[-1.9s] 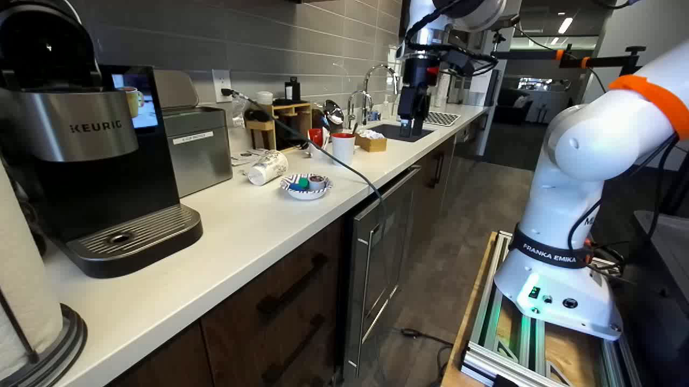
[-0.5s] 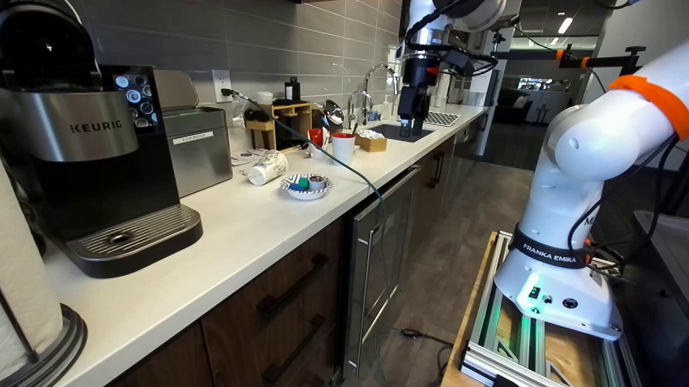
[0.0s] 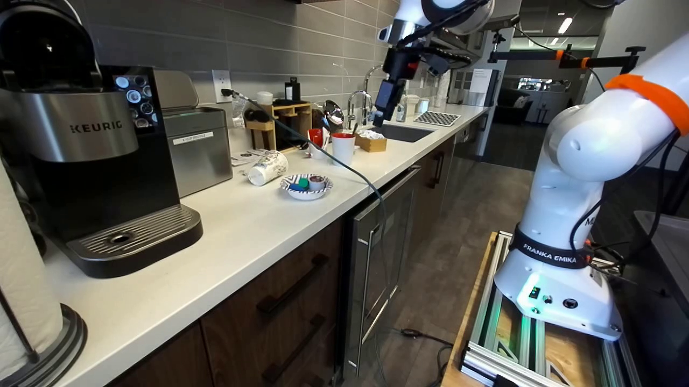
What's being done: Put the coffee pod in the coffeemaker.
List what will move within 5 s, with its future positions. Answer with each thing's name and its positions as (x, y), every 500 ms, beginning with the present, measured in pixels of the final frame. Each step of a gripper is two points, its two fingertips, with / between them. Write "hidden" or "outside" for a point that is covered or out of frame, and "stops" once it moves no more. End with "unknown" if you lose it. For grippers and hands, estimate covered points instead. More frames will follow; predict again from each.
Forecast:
gripper: (386, 121)/(377, 127) (346, 136)/(343, 146) (329, 157)/(326, 168) (322, 157)/(320, 167) (321, 162)/(314, 175) (323, 171)/(316, 185) (322, 174)/(315, 187) (317, 177)/(311, 188) (317, 178)/(313, 185) (319, 178)/(312, 189) (318, 171)/(310, 185)

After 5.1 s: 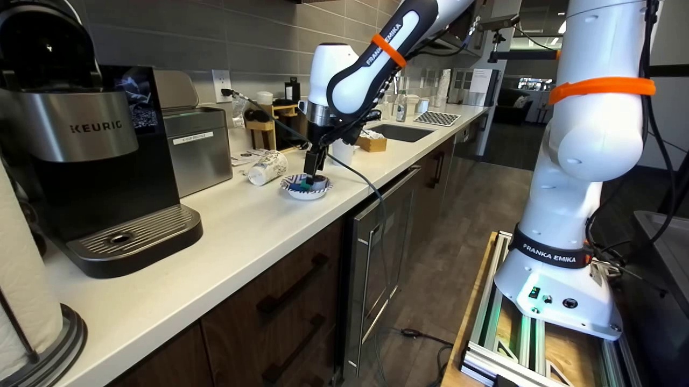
white coffee pod: (319, 183) (318, 184) (318, 184) (318, 184) (318, 184) (313, 178) (290, 167) (255, 173) (236, 176) (194, 118) (152, 80)
gripper: (318, 170)/(310, 184) (321, 170)/(313, 182) (322, 173)/(315, 183) (322, 175)/(315, 184) (320, 178)/(315, 184) (315, 171)/(311, 178) (295, 151)/(294, 160) (245, 161)/(250, 173) (237, 165)/(243, 177) (183, 109)/(190, 127) (137, 31)/(147, 52)

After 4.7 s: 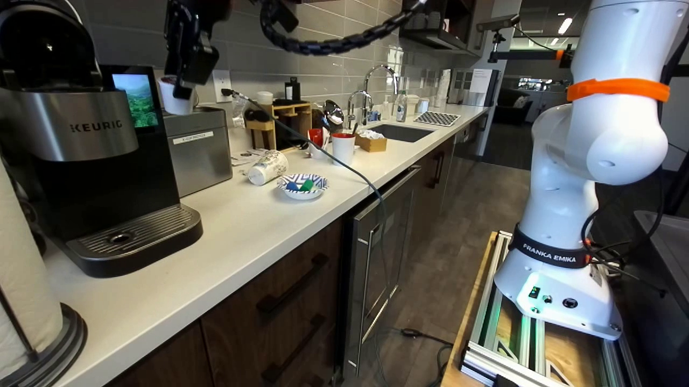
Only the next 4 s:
white coffee pod: (178, 96) (139, 72) (101, 49) (83, 47) (80, 58) (72, 72) (71, 99) stops
gripper: (172, 77)/(180, 96) (119, 32)/(128, 53) (100, 27)/(105, 48) (83, 24)/(81, 46) (80, 37)/(76, 60) (71, 49)/(67, 72) (67, 36)/(58, 76) (131, 7)/(124, 46) (259, 17)/(250, 54)

